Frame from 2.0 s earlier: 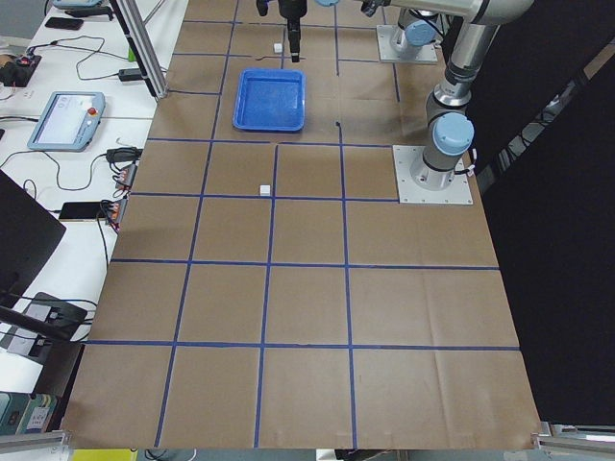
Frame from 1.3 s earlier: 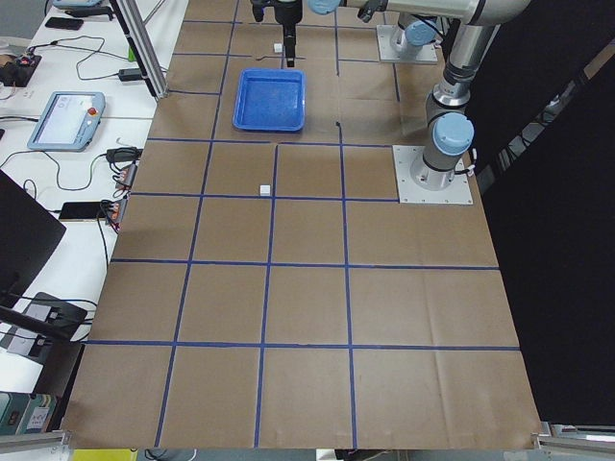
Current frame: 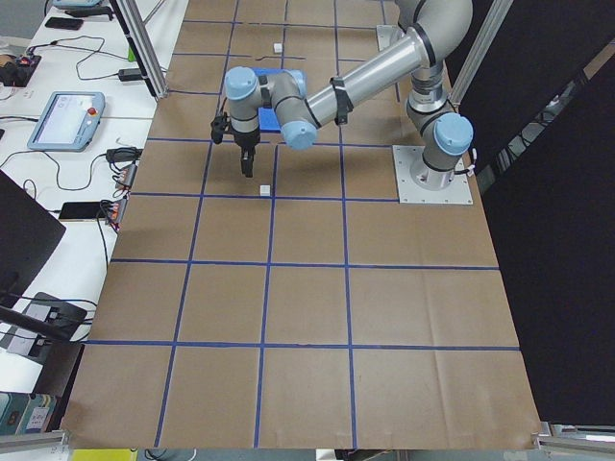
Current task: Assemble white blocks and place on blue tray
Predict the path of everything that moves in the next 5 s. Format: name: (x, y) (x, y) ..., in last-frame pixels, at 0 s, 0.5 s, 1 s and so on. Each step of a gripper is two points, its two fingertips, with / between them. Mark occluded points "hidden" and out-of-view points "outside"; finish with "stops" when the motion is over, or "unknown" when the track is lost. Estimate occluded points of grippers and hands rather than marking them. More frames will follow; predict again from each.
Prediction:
small white block: (265, 190) (265, 190) (265, 190) (265, 190) (264, 187) (267, 146) (273, 114) (278, 96) stops
robot's left gripper: (250, 178)/(253, 157) (258, 194)/(261, 174) (265, 197)/(267, 178) (267, 197)/(269, 180) (266, 193)/(267, 185) (264, 156)/(266, 149) (273, 116)/(278, 111) (276, 99)/(284, 96) (270, 97)/(279, 97) (272, 100)/(280, 101) (275, 102)/(283, 103)
robot's right gripper: outside outside outside (291, 7)/(271, 6) (290, 28)/(271, 27) (291, 39)/(272, 40) (292, 45)/(273, 45) (291, 46)/(272, 46) (288, 47)/(273, 47) stops

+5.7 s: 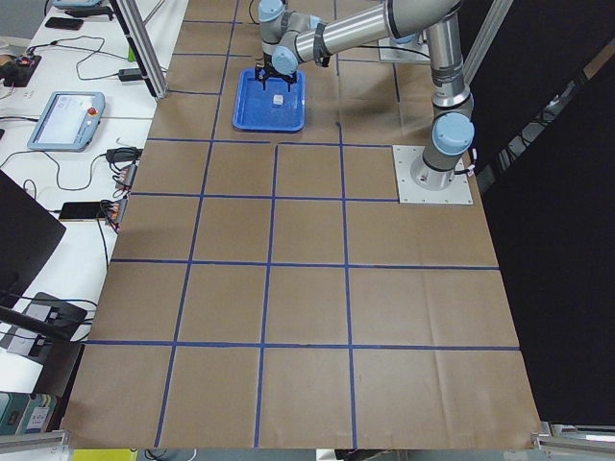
small white block: hidden hidden hidden (268, 58) (272, 76) (275, 87) (277, 91) stops
robot's left gripper: (267, 91)/(289, 92) (274, 77)/(299, 73) (286, 67)/(308, 55) (288, 64)/(297, 46) (286, 66)/(290, 47) stops
robot's right gripper: (282, 48)/(275, 47) (279, 39)/(271, 39) (277, 41)/(269, 41) (274, 58)/(266, 57) (276, 79)/(268, 77) (281, 88)/(273, 87) (283, 92)/(275, 91) stops

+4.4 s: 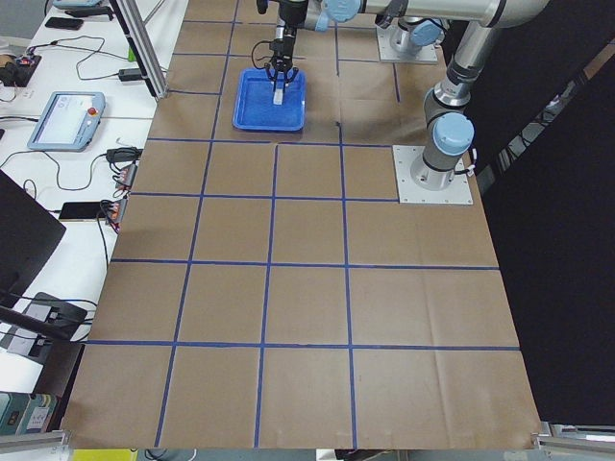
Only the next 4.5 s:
robot's right gripper: (285, 95)/(277, 93) (285, 95)/(277, 94) (285, 95)/(277, 93) (286, 94)/(276, 93) (281, 89)/(265, 85) (270, 63)/(250, 59) (269, 30)/(253, 23) (280, 7)/outside outside outside

